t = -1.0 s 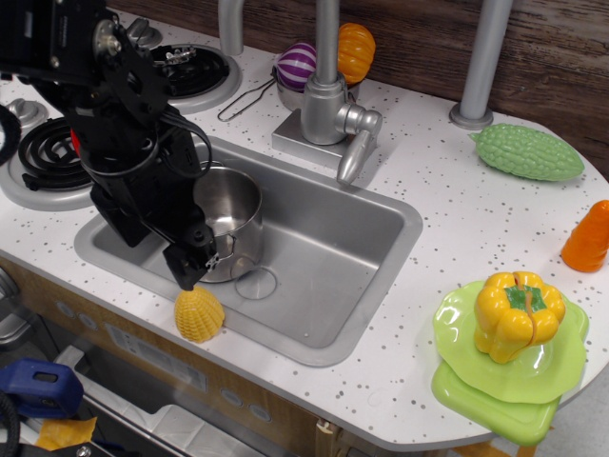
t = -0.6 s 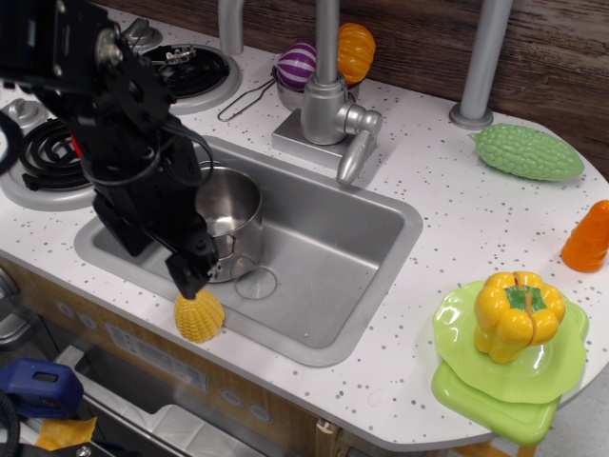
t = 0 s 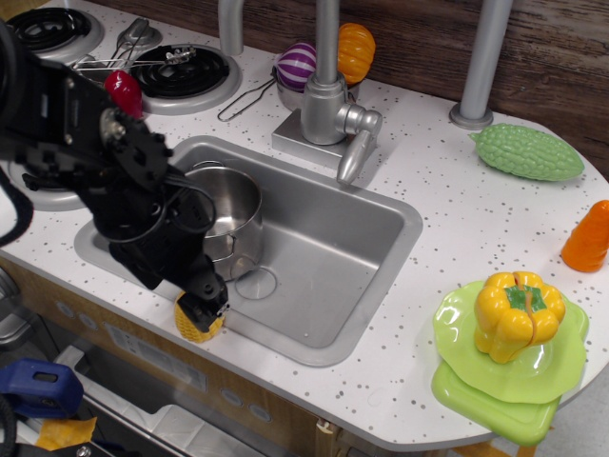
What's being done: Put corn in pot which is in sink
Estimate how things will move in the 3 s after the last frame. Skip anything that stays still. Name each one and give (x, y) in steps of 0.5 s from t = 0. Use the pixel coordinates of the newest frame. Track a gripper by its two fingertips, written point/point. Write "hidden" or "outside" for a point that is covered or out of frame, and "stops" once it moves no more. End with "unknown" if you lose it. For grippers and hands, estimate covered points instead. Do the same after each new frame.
yellow toy corn: (199, 314) (198, 314) (195, 311) (175, 266) (175, 210) (183, 192) (202, 222)
black robot gripper: (205, 329)/(152, 288) (206, 331)/(157, 295) (205, 326)/(174, 301) (186, 279)/(160, 256) (180, 221)/(165, 201) (179, 197)/(175, 179) (176, 194)/(191, 183)

